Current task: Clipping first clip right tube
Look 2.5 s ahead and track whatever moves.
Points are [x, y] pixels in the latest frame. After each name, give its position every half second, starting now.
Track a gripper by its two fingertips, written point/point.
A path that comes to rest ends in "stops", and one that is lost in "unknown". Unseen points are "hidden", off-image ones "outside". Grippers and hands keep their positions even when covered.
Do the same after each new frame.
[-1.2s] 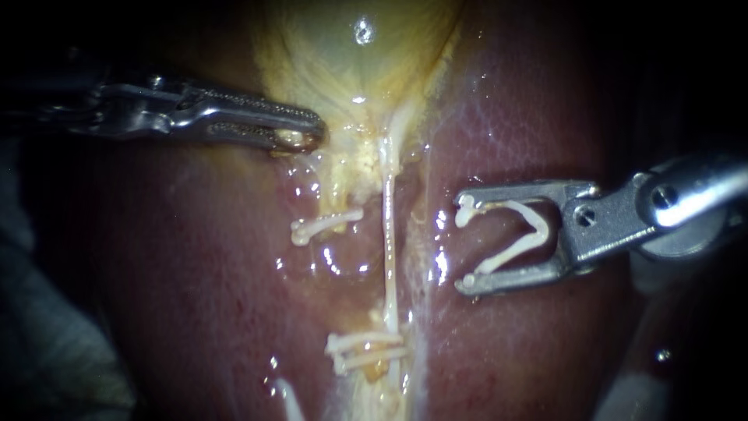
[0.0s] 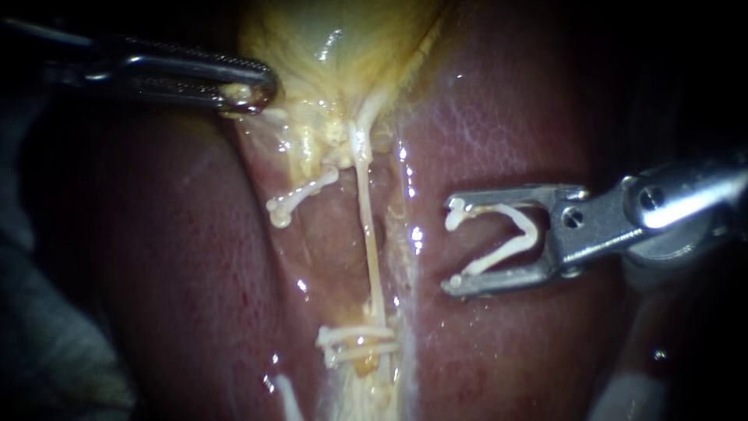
white V-shaped surgical clip: [491, 240] [468, 251] [442, 256] [411, 261] [378, 268] [372, 295]
right gripper: [446, 202]/[445, 289] [427, 221]/[421, 298] [407, 228]/[401, 297] [378, 236]/[371, 301] [346, 246]/[338, 306] [335, 275]/[332, 341]

